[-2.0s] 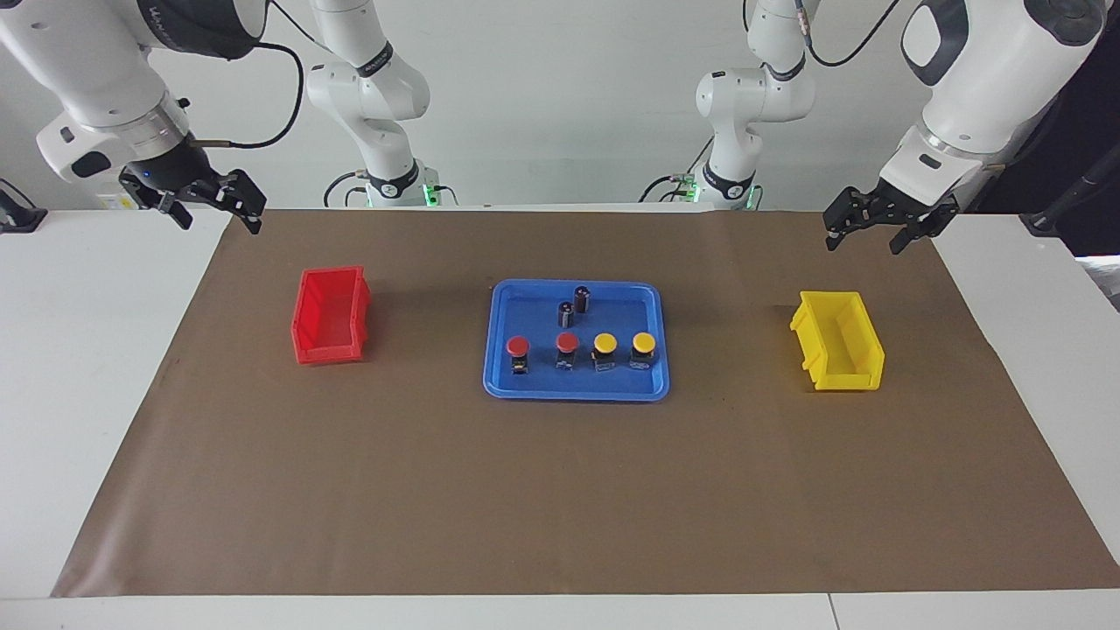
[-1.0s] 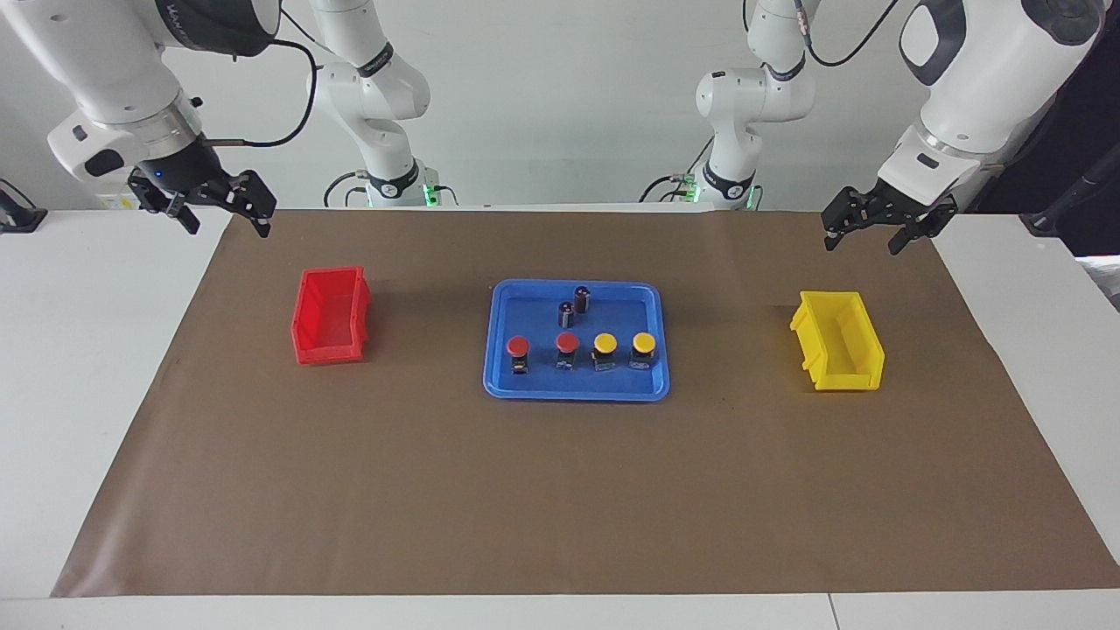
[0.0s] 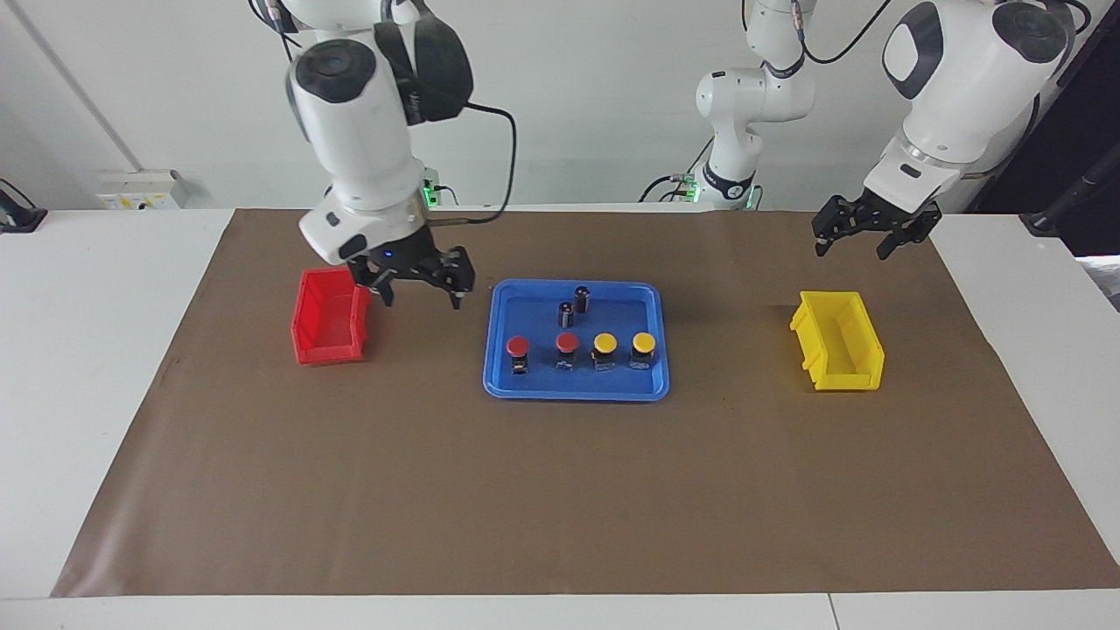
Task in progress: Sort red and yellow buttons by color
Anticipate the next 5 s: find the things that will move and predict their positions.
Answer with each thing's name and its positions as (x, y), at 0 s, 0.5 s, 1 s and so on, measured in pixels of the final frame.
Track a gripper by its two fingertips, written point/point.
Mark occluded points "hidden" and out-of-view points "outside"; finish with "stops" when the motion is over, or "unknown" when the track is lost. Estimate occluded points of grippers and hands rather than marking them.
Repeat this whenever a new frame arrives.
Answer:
red push button: (518, 353) (518, 353) (518, 353) (518, 353) (518, 353) (518, 353) (518, 353) (517, 353) (450, 342) (333, 312) (320, 294)
robot's left gripper: (823, 253)/(881, 255) (795, 269)/(851, 270) (794, 270)/(849, 272) (794, 270)/(849, 272) (794, 270)/(849, 271) (794, 270)/(849, 271) (794, 270)/(849, 271) (794, 270)/(850, 271) (721, 292)/(775, 291) (635, 340)/(682, 337) (634, 347)/(670, 343)
robot's right gripper: (392, 302)/(454, 305) (465, 352)/(519, 354) (488, 348)/(538, 349) (489, 356)/(537, 357) (492, 359)/(535, 359) (493, 359)/(534, 359) (498, 358)/(530, 358) (508, 358)/(527, 358) (443, 348)/(465, 348) (318, 315)/(339, 313) (308, 298)/(328, 296)

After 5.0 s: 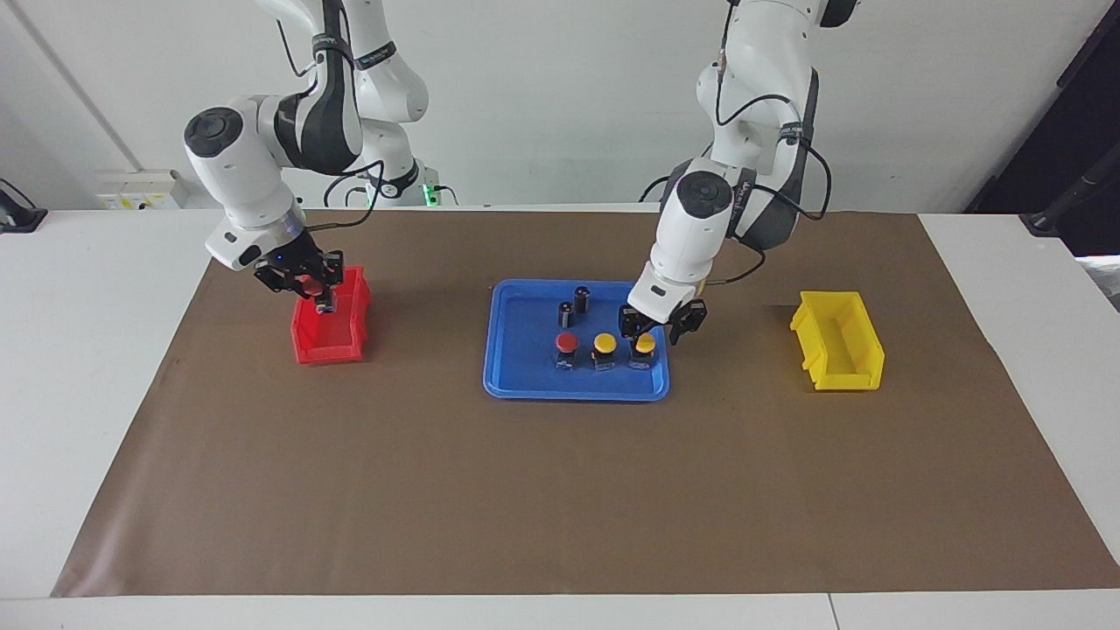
yellow push button: (642, 350) (642, 350) (642, 350) (642, 350) (642, 350) (655, 330) (772, 318) (828, 317) (839, 319) stops
robot's left gripper: (634, 347)/(670, 343) (630, 344)/(662, 341) (631, 345)/(660, 343) (623, 343)/(652, 340) (630, 344)/(652, 342) (640, 327)/(661, 324) (757, 306)/(780, 303) (851, 306)/(873, 305) (841, 307)/(861, 305) (829, 317)/(848, 315) (828, 319)/(848, 316)
robot's right gripper: (308, 298)/(328, 296) (307, 296)/(326, 294) (319, 300)/(337, 298) (327, 298)/(345, 296) (327, 298)/(345, 296) (318, 298)/(351, 294) (324, 290)/(360, 286) (407, 294)/(459, 291) (527, 348)/(576, 349) (542, 358)/(586, 360) (540, 357)/(582, 359)

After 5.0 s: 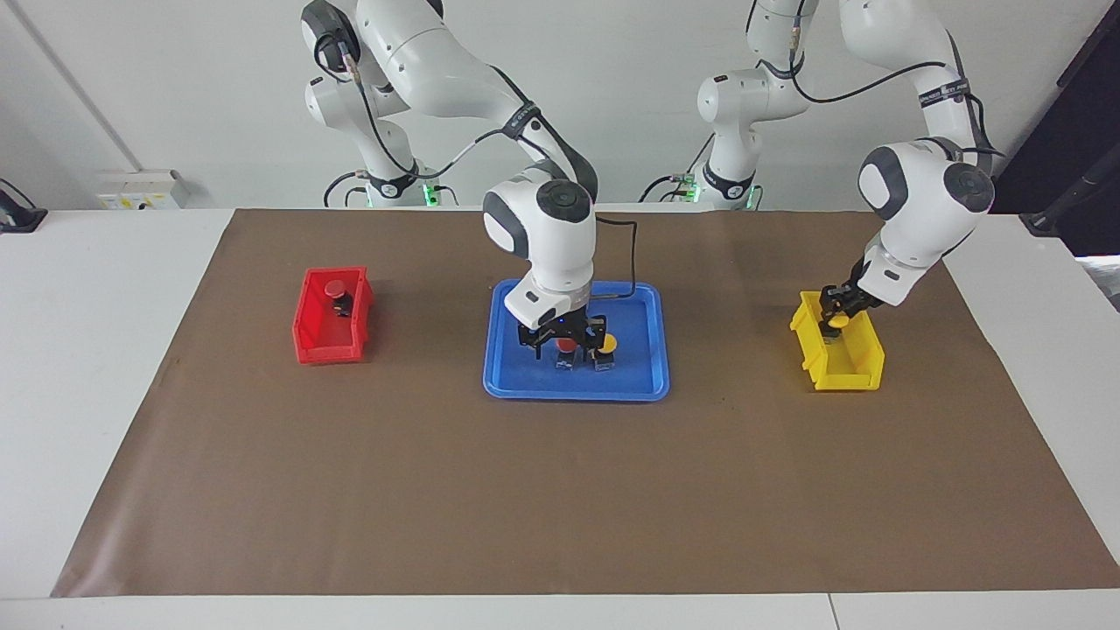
red push button: (565, 352) (565, 352) (565, 352) (565, 352) (541, 347) (405, 325) (327, 317) (320, 315) (324, 319) (327, 322) (331, 325)
robot's left gripper: (828, 319)/(848, 316) (831, 318)/(857, 315) (840, 291)/(889, 286) (843, 246)/(901, 245) (857, 231)/(917, 230) (853, 232)/(914, 231) (842, 241)/(902, 239) (700, 289)/(753, 283) (619, 313)/(667, 304) (595, 335)/(641, 327) (589, 348)/(633, 339)
robot's right gripper: (540, 357)/(582, 359) (543, 353)/(584, 354) (545, 352)/(583, 353) (554, 351)/(581, 352) (539, 355)/(560, 355) (381, 311)/(406, 310) (303, 322)/(326, 320) (311, 315)/(333, 313) (311, 320)/(333, 317) (316, 324)/(337, 322) (317, 326)/(340, 323)

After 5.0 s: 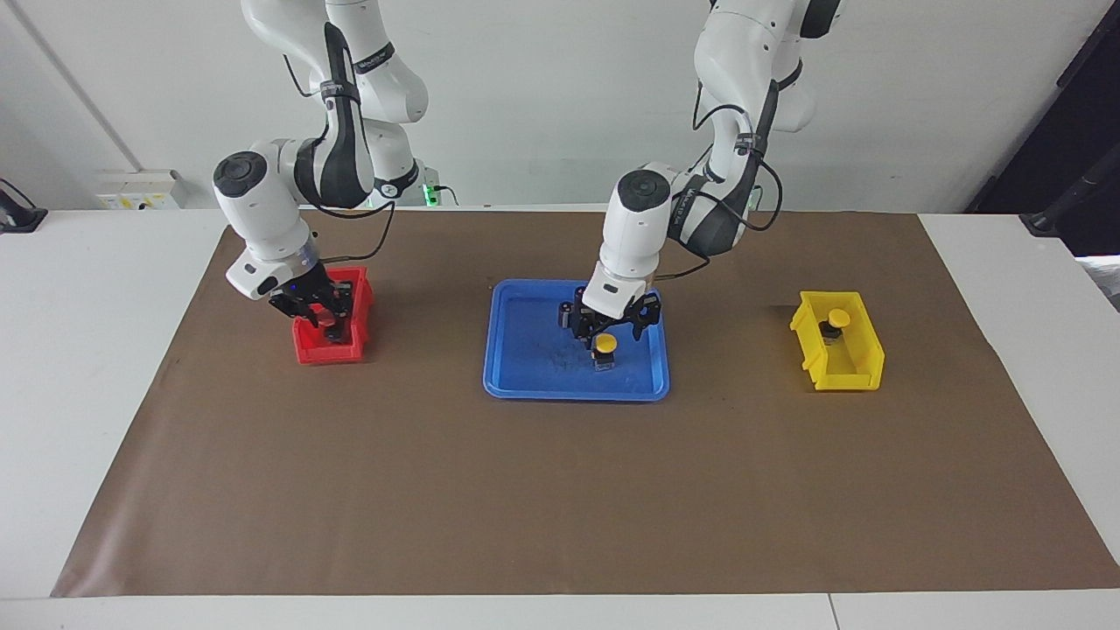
yellow push button: (604, 352) (604, 352) (605, 351) (629, 343) (743, 352) (857, 357) (856, 354) (854, 352) (851, 355) stops
robot's left gripper: (589, 348)/(633, 339) (589, 352)/(626, 344) (595, 353)/(618, 348) (606, 339)/(626, 333) (744, 354)/(766, 347) (867, 356)/(889, 353) (858, 356)/(880, 353) (853, 350)/(874, 347) (845, 358)/(865, 355) (843, 358)/(865, 355) (845, 352)/(877, 348)
robot's right gripper: (317, 326)/(340, 323) (299, 317)/(335, 312) (259, 271)/(318, 264) (229, 227)/(293, 225) (185, 230)/(250, 232) stops

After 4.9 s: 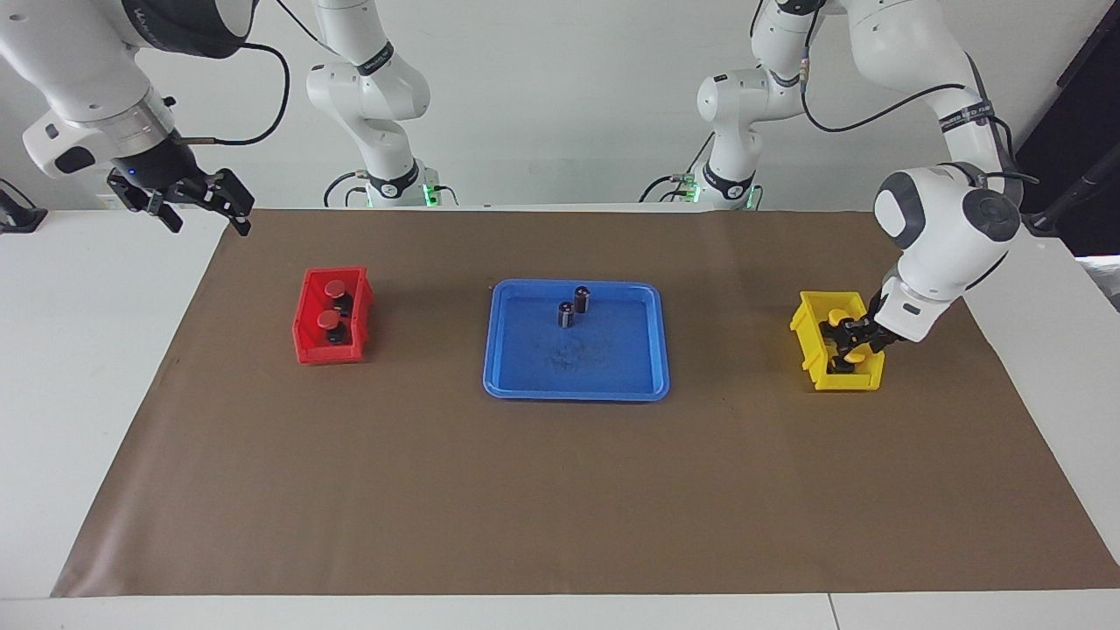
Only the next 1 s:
robot's left gripper: (843, 355)/(875, 350) (845, 323)/(897, 321) (852, 244)/(913, 245)

